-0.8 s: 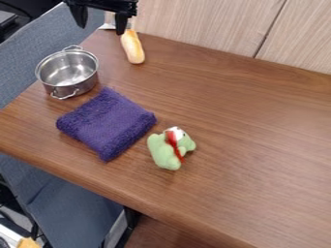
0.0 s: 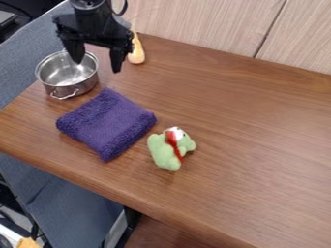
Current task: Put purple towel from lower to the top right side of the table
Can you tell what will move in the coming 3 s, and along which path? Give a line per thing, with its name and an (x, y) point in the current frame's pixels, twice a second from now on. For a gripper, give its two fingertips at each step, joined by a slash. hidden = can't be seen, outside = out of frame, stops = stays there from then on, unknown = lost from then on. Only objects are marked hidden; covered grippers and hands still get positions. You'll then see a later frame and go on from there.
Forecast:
purple towel: (107, 123) (107, 123) (107, 123) (116, 113) (144, 98) (177, 92) (212, 92)
black robot gripper: (78, 63)/(116, 72) (70, 102)/(107, 116) (74, 119)/(108, 132) (87, 113)/(120, 125) (118, 97)/(149, 108) (152, 89)/(182, 101) (187, 87)/(216, 100)

